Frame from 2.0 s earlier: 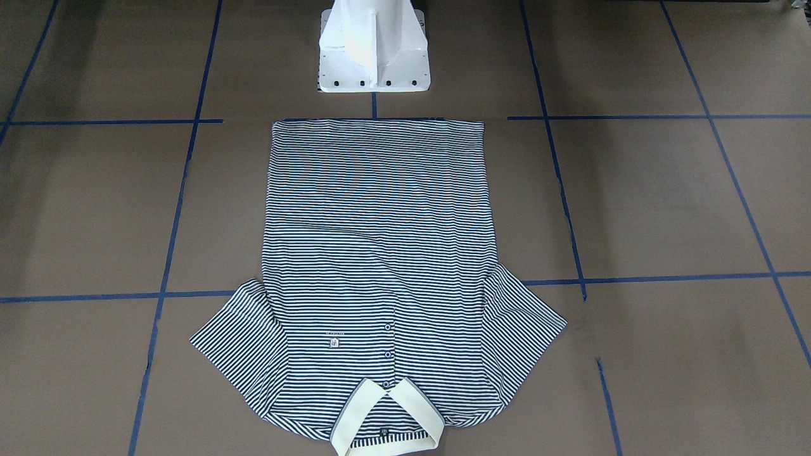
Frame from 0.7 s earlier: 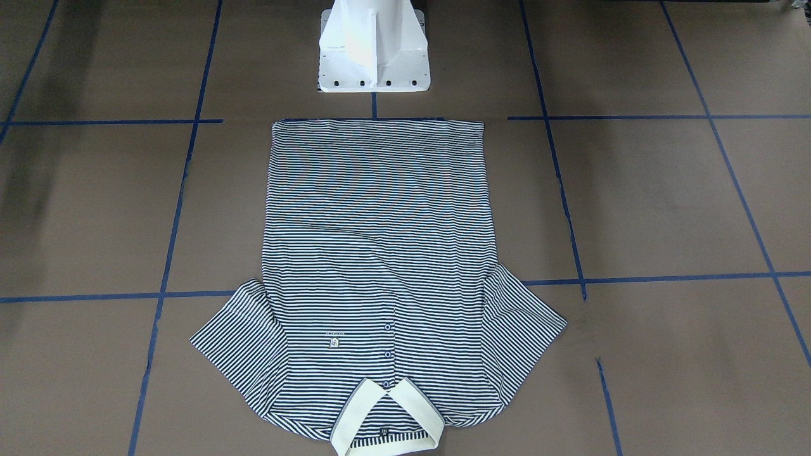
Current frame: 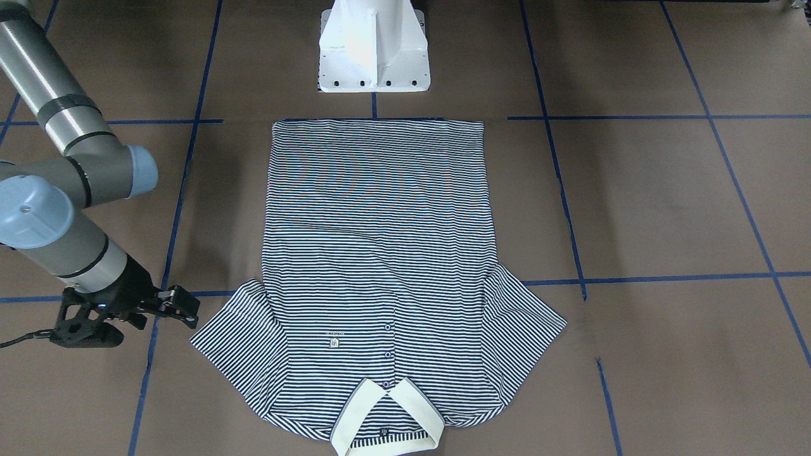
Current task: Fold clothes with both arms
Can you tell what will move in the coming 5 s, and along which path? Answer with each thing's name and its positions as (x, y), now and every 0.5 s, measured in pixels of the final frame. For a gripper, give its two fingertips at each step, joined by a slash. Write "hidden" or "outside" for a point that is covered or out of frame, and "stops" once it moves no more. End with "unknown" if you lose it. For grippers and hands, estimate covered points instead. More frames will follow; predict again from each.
robot's left gripper: outside outside outside outside outside outside outside outside outside/(804, 200) (737, 264)/(691, 244) (644, 311)/(599, 305)
robot's right gripper: (190, 325)/(142, 327) (216, 344)/(176, 338) (214, 347)/(178, 341) (210, 347)/(180, 342) (199, 345)/(199, 345) (245, 347)/(245, 347) (299, 360)/(299, 360) (303, 363)/(302, 363) (328, 359)/(288, 353) (289, 317)/(242, 313) (231, 294)/(187, 291)

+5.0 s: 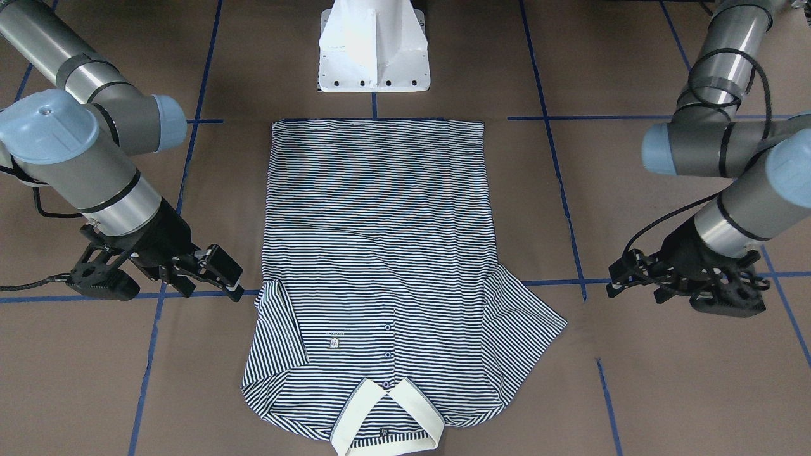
robot's left gripper: (641, 313)/(596, 307) (607, 322)/(571, 320) (578, 326)/(550, 324) (572, 332)/(550, 330) (575, 337)/(555, 336) (562, 337)/(562, 337) (550, 335)/(549, 335) (564, 334)/(549, 333) (569, 333)/(552, 331) stops

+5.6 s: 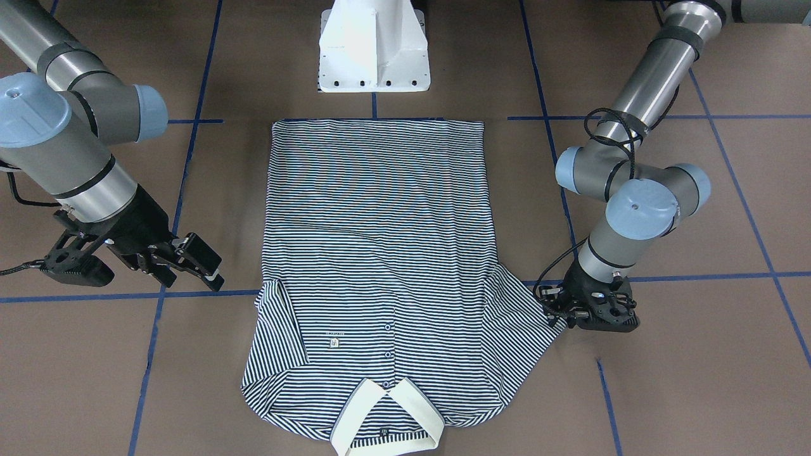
robot's left gripper: (566, 330)/(548, 328) (556, 329)/(547, 328) (530, 330)/(529, 330) (465, 322)/(464, 322) (449, 340)/(448, 340) (456, 323)/(437, 320) (476, 265)/(446, 258) (500, 242)/(469, 233) (502, 242)/(470, 233) (505, 246)/(473, 237) (507, 247)/(475, 239)
robot's right gripper: (218, 289)/(174, 285) (217, 289)/(173, 285) (218, 288)/(174, 285) (219, 288)/(175, 285) (220, 288)/(176, 285) (225, 284)/(182, 280) (292, 234)/(254, 228) (313, 160)/(284, 152) (298, 142)/(273, 131) (290, 131)/(266, 119) (288, 131)/(268, 122)

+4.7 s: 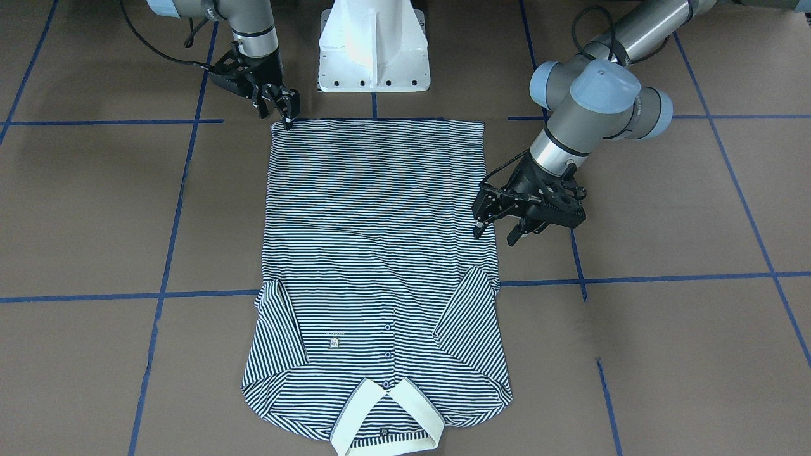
robot's left gripper: (506, 246)/(474, 238) (507, 247)/(476, 239) (508, 247)/(476, 239) (508, 246)/(476, 238) (508, 237)/(477, 229) (506, 172)/(479, 167) (493, 135)/(469, 135) (487, 125)/(466, 127) (489, 127)/(470, 129) (485, 128)/(473, 130) (477, 128)/(477, 128)
robot's right gripper: (290, 130)/(266, 119) (287, 133)/(269, 124) (285, 134)/(269, 126) (281, 133)/(275, 130) (281, 128)/(280, 128) stops

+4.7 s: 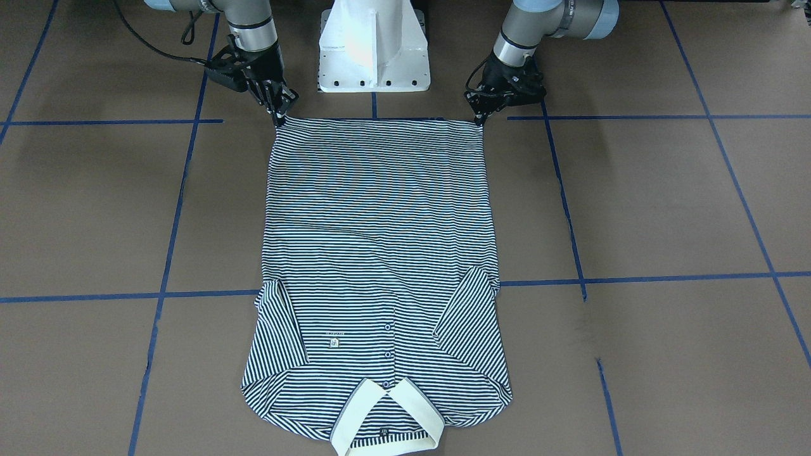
striped polo shirt: (379, 289) (379, 274) (380, 259) (380, 249) (382, 271) (386, 290) (389, 299) stops
robot's left gripper: (479, 128)/(476, 129) (474, 122)/(473, 122) (460, 87)/(460, 87) (460, 71)/(459, 71) (463, 145)/(463, 145) (504, 238)/(503, 238) (517, 278)/(516, 278) (519, 301)/(519, 301) (519, 308)/(518, 309) (518, 319)/(518, 319) (524, 324)/(524, 324)
robot's right gripper: (282, 127)/(281, 126) (282, 125)/(281, 124) (270, 108)/(269, 108) (261, 97)/(260, 97) (277, 165)/(276, 165) (274, 268)/(273, 268) (273, 329)/(271, 328) (262, 354)/(260, 353) (258, 358)/(257, 357) (259, 360)/(258, 359) (257, 365)/(256, 364)

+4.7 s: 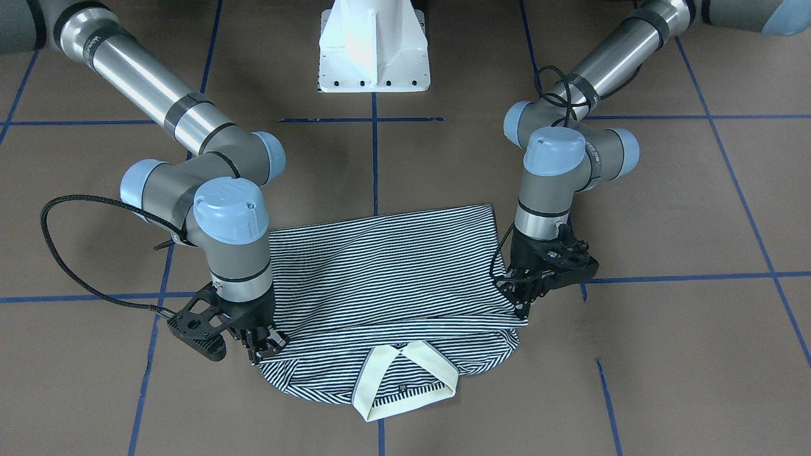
robot's left gripper: (522, 322)/(521, 323) (525, 325)/(524, 325) (523, 326)/(522, 326) (528, 325)/(517, 328) (536, 315)/(494, 324) (519, 298)/(478, 302) stops
robot's right gripper: (258, 363)/(257, 362) (258, 365)/(257, 365) (260, 365)/(259, 364) (269, 370)/(251, 359) (287, 371)/(248, 346) (286, 298)/(250, 279) (281, 265)/(250, 247) (276, 255)/(251, 241) (271, 236)/(263, 232) (271, 229)/(271, 229) (272, 228)/(270, 227)

